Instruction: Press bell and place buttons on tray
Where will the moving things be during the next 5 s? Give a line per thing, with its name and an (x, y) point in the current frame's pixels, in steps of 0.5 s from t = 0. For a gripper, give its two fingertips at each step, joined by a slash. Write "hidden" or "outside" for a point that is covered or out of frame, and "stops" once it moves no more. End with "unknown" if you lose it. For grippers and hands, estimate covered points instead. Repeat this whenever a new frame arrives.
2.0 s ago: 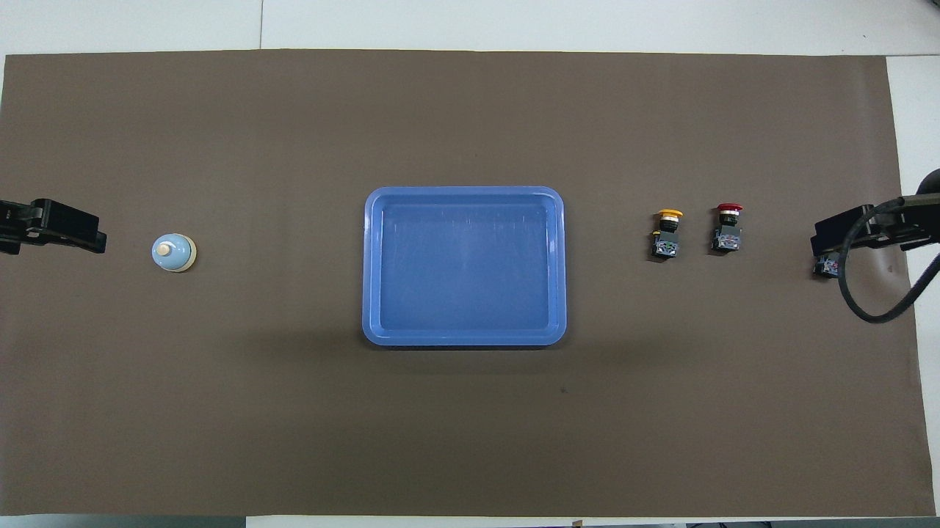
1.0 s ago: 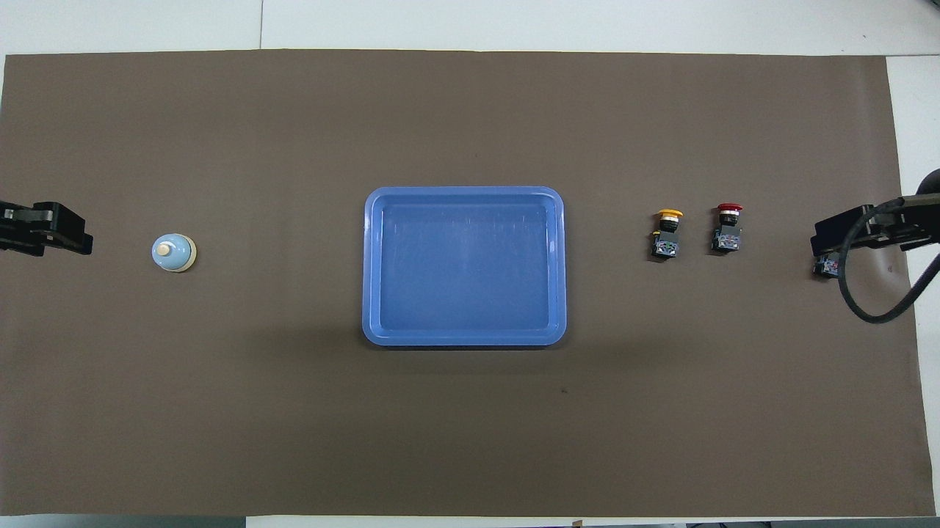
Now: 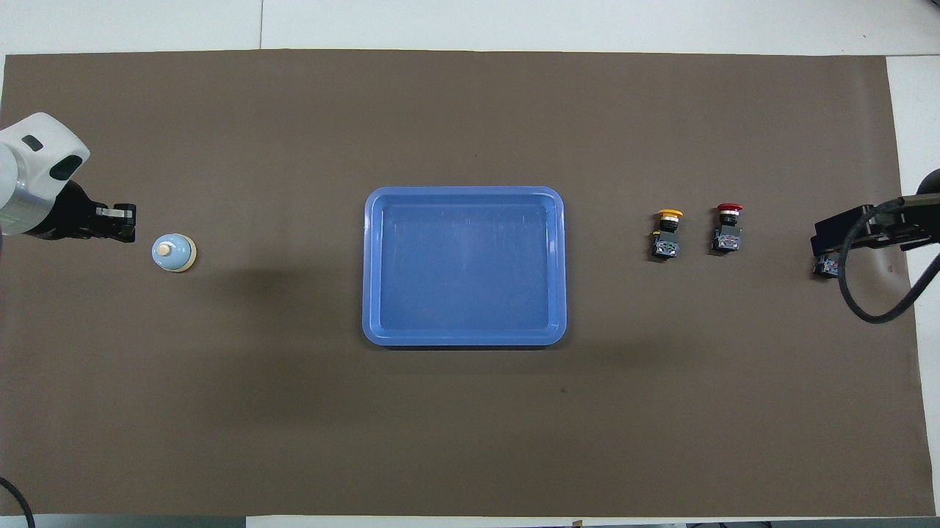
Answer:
robot's left gripper: (127, 233)/(127, 233) (139, 241)/(138, 241) (157, 244)/(157, 244) (158, 243)/(158, 243) (110, 221)/(74, 225) (74, 241)/outside (72, 249)/outside (74, 251)/outside (75, 251)/outside (90, 247)/(8, 252) (88, 233)/(6, 238)
robot's right gripper: (901, 240)/(819, 246) (901, 240)/(819, 246) (901, 240)/(819, 246) (901, 240)/(819, 246) (904, 240)/(821, 246) (906, 244)/(823, 249) (869, 239)/(791, 246) (734, 244)/(672, 243) (700, 241)/(648, 239) (686, 242)/(646, 240) (679, 236)/(657, 235)

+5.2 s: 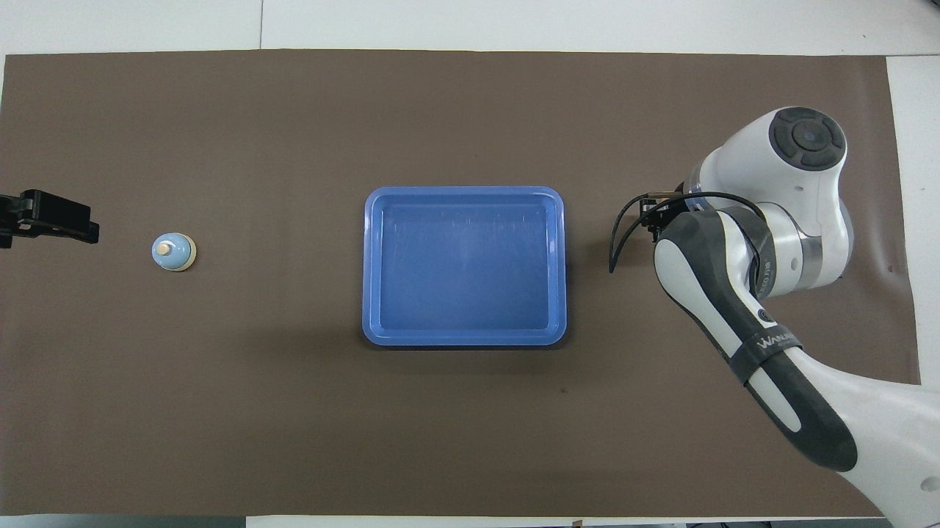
yellow-capped push button: (667, 217) hidden hidden hidden (521, 263) (521, 263) (521, 263) (521, 263) (521, 263) hidden hidden
robot's right gripper: (675, 226)/(651, 225) (555, 253)/(529, 254) (530, 263)/(508, 264) (537, 267)/(503, 266) (615, 237)/(558, 227) (754, 223)/(696, 214) (752, 237)/(701, 228) (730, 233)/(707, 229) (724, 226)/(702, 223) (596, 226)/(571, 223) (479, 258)/(456, 254)

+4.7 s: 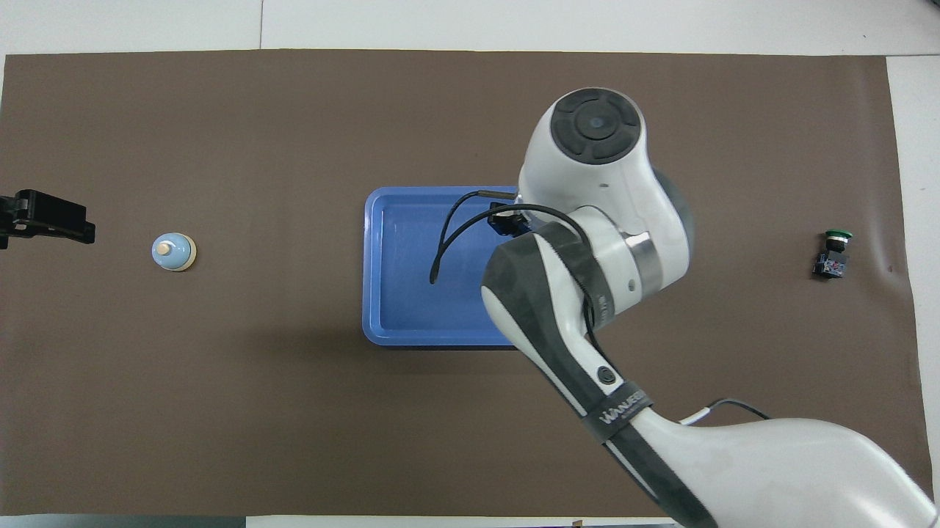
green-capped push button: (833, 255) (833, 255) (833, 255) (833, 255) (833, 255) (833, 255) (833, 255) (831, 248) (787, 211) (570, 217) hidden
robot's right gripper: (529, 246)/(505, 242) (477, 264)/(455, 260) (472, 291)/(440, 285) (596, 240)/(538, 221) (824, 225)/(761, 209) (876, 259)/(820, 245) (866, 272)/(816, 257) (845, 269)/(822, 265) (800, 228)/(773, 224) (603, 240)/(576, 235) (458, 259)/(434, 254)

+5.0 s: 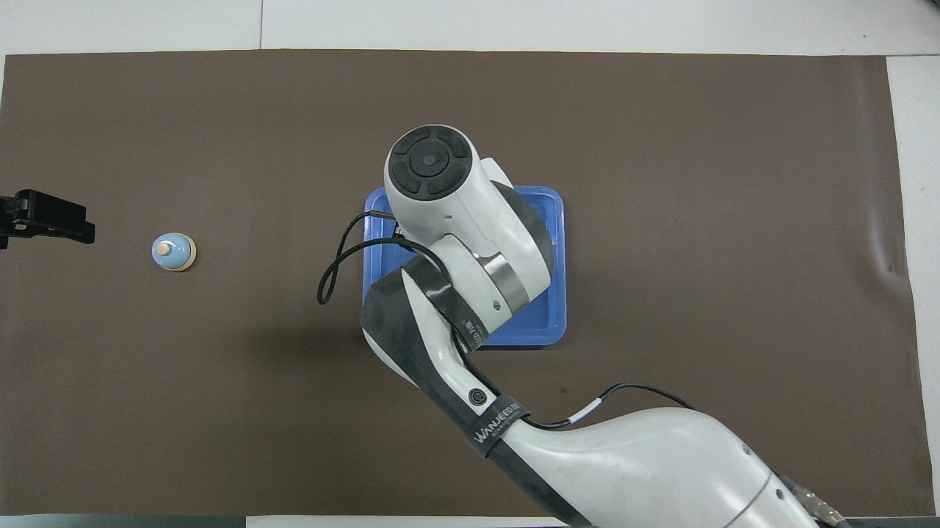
robot's left gripper: (84, 233)/(2, 239) (84, 233)/(2, 239) (84, 233)/(2, 239) (84, 233)/(2, 239) (84, 233)/(2, 239) (84, 233)/(2, 239) (82, 223)/(1, 229) (67, 223)/(55, 224) (115, 225)/(114, 225) (143, 241)/(142, 241) (160, 248)/(159, 248)
robot's right gripper: (458, 259)/(434, 254) (414, 274)/(392, 271) (412, 288)/(385, 285) (475, 258)/(420, 246) (647, 188)/(583, 174) (784, 178)/(714, 178) (894, 243)/(813, 242) (903, 246)/(821, 247) stops

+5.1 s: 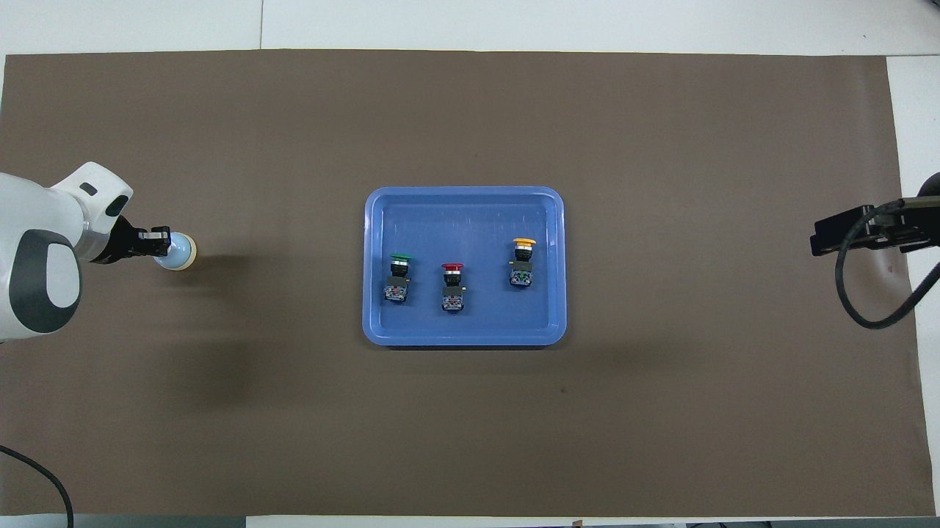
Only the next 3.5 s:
robot's left gripper: (160, 248)/(159, 248) (129, 214)/(89, 220) (92, 254)/(15, 263) (77, 278)/outside (95, 278)/(12, 283) (105, 265)/(24, 270) stops

